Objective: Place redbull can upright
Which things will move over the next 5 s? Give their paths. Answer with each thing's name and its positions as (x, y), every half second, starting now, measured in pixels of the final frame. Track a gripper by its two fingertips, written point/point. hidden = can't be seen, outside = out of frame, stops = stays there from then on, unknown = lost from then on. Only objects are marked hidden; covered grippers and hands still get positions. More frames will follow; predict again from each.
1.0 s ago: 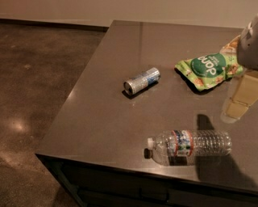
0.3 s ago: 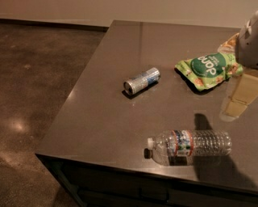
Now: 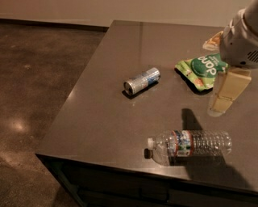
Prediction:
silver and blue Red Bull can: (142, 81) (142, 81) (142, 81) (142, 81) (142, 81) (142, 81) (142, 81) (142, 81) (142, 81) (144, 80) (147, 78)
robot gripper with yellow fingers: (214, 114)/(204, 47) (197, 103)/(180, 42) (183, 93)/(158, 40) (174, 89)/(143, 43) (167, 92)/(132, 52) (160, 95)/(124, 59) (156, 97)/(120, 64) (151, 97)/(121, 69) (142, 93)/(128, 79) (141, 90)/(131, 78) (144, 87)/(133, 73)

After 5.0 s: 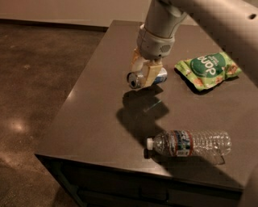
silver and blue Red Bull can: (147, 78) (147, 77) (142, 78) (135, 79) (129, 79) (126, 81) (123, 81) (121, 80) (120, 78) stops
robot gripper with yellow fingers: (144, 87)/(133, 73) (144, 85)/(134, 70) (138, 84)/(132, 68) (131, 83)/(128, 67) (125, 80)/(124, 64) (121, 81)/(122, 66) (118, 81)/(121, 66) (116, 78)/(121, 65) (115, 76)/(121, 64) stops

